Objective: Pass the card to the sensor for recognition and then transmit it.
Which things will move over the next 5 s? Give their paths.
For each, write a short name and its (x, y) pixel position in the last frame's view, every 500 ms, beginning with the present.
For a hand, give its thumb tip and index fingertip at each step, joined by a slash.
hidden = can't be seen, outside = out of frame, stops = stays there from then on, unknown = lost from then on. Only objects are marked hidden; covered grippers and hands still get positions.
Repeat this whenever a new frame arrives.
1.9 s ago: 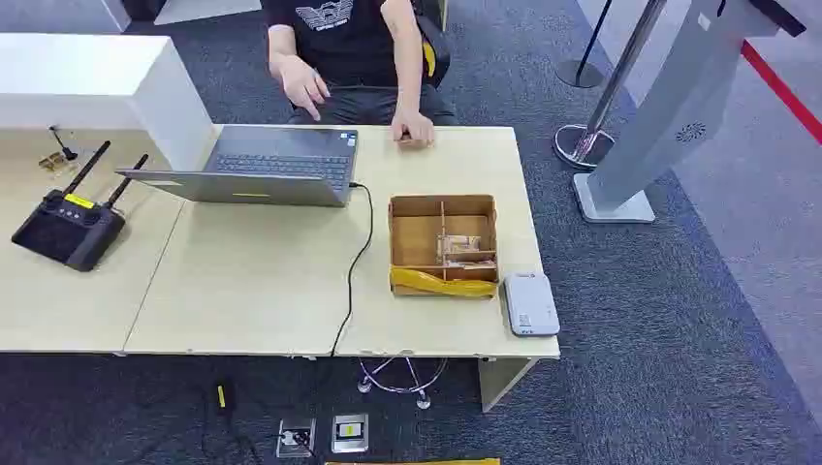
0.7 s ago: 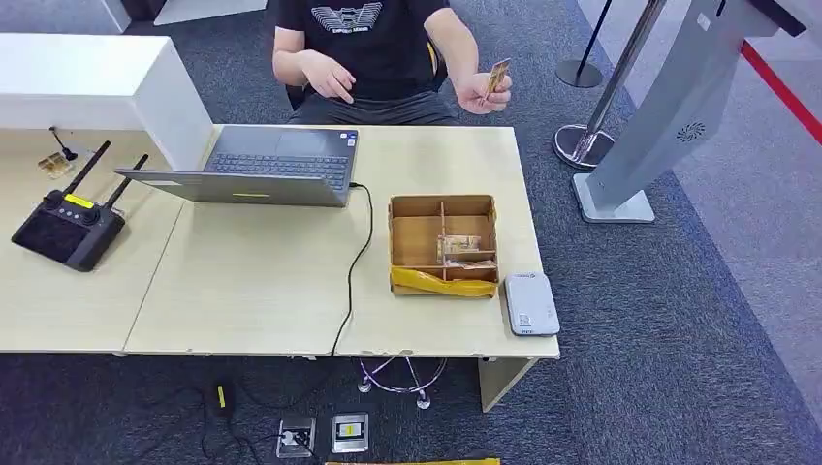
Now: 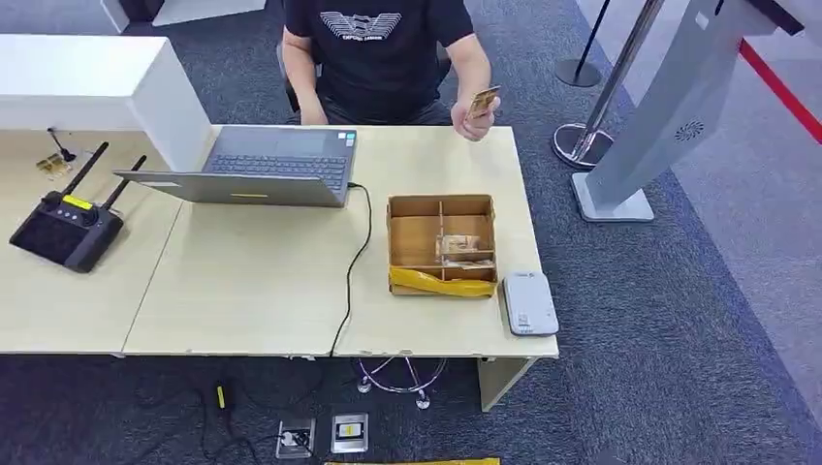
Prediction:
gold card: (483, 101) (489, 91) (498, 99) (507, 107) (511, 109) (521, 108) (515, 114) (511, 167) (513, 204) (524, 208) (533, 201)
human hand on the left: (330, 126)/(320, 132) (338, 126)/(327, 132) (340, 126)/(329, 132) stops
human hand on the right: (471, 113)/(495, 103) (480, 100)/(503, 95) (489, 108)/(509, 103) (497, 116)/(515, 110) (501, 118)/(519, 112) (509, 117)/(527, 110) (497, 118)/(520, 116) (494, 165)/(518, 164) (495, 196)/(519, 196) (494, 191)/(515, 190) (479, 163)/(496, 162)
right robot hand: outside outside outside outside outside (714, 197)/(754, 132) (601, 188)/(629, 114) (557, 205)/(580, 132) (529, 216)/(544, 153) (527, 215)/(534, 175) (529, 209)/(532, 189)

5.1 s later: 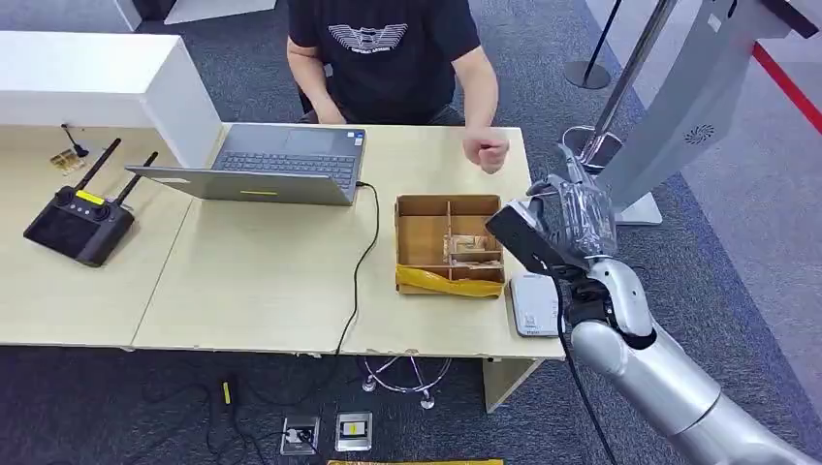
gold card: (534, 199) (534, 226) (542, 238) (550, 250) (557, 259) (561, 259) (566, 259) (573, 249) (536, 211) (503, 184) (488, 179)
human hand on the right: (477, 158)/(492, 157) (447, 172)/(459, 177) (446, 173)/(458, 178) (446, 173)/(457, 178) (446, 173)/(456, 179) (445, 173)/(455, 179) (444, 172)/(454, 179) (443, 172)/(453, 179) (444, 157)/(448, 167) (473, 158)/(451, 175) (474, 158)/(456, 169)
right robot hand: (529, 208)/(532, 191) (528, 234)/(528, 221) (536, 246)/(537, 234) (544, 259)/(546, 248) (552, 268)/(554, 258) (556, 267)/(558, 256) (559, 267)/(561, 254) (565, 258)/(566, 243) (529, 218)/(527, 204) (500, 209)/(501, 194) (488, 211)/(493, 179)

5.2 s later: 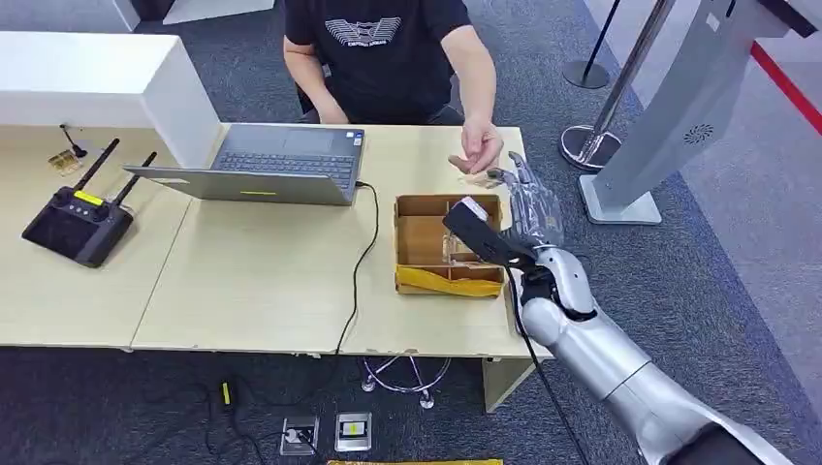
gold card: (482, 177) (435, 134) (432, 152) (428, 147) stops
human hand on the right: (474, 158)/(459, 167) (435, 123)/(437, 139) (419, 140)/(425, 155) (414, 141)/(422, 153) stops
right robot hand: (483, 212)/(489, 173) (497, 216)/(513, 157) (518, 220)/(536, 155) (503, 240)/(523, 173) (489, 259)/(511, 191) (470, 277)/(493, 217) (462, 288)/(485, 231) (466, 285)/(490, 228) stops

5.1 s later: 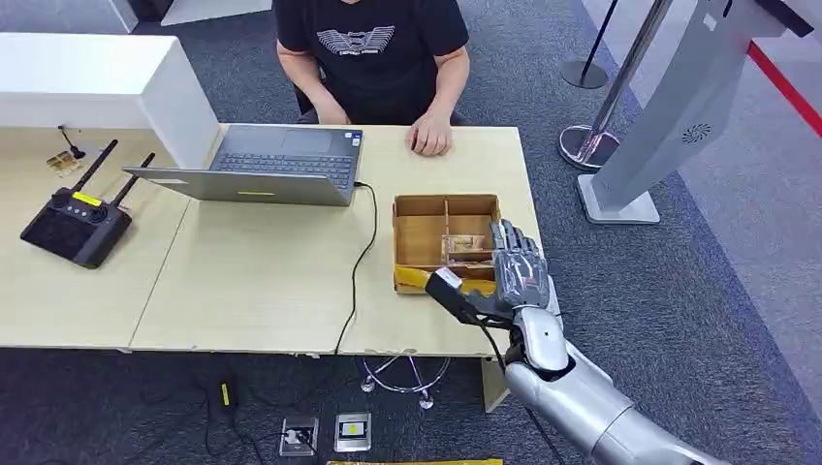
clear plastic packet: (473, 265) (474, 263) (474, 257) (465, 233) (457, 209) (445, 202) (435, 190) (433, 159) (422, 133) (424, 150) (423, 154)
human hand on the right: (410, 144)/(417, 152) (410, 144)/(418, 152) (411, 143)/(419, 151) (413, 138)/(419, 147) (415, 134)/(420, 144) (419, 149)/(415, 166) (424, 159)/(412, 180) (428, 143)/(420, 159) (423, 122)/(430, 129) (424, 135)/(430, 145) (419, 141)/(429, 155)
right robot hand: (470, 283)/(493, 225) (473, 277)/(487, 241) (474, 268)/(481, 249) (465, 246)/(470, 224) (457, 224)/(459, 199) (446, 216)/(448, 191) (435, 209)/(441, 181) (426, 208)/(448, 159) (449, 208)/(486, 144) (603, 202)/(632, 166) (719, 263)/(744, 247)

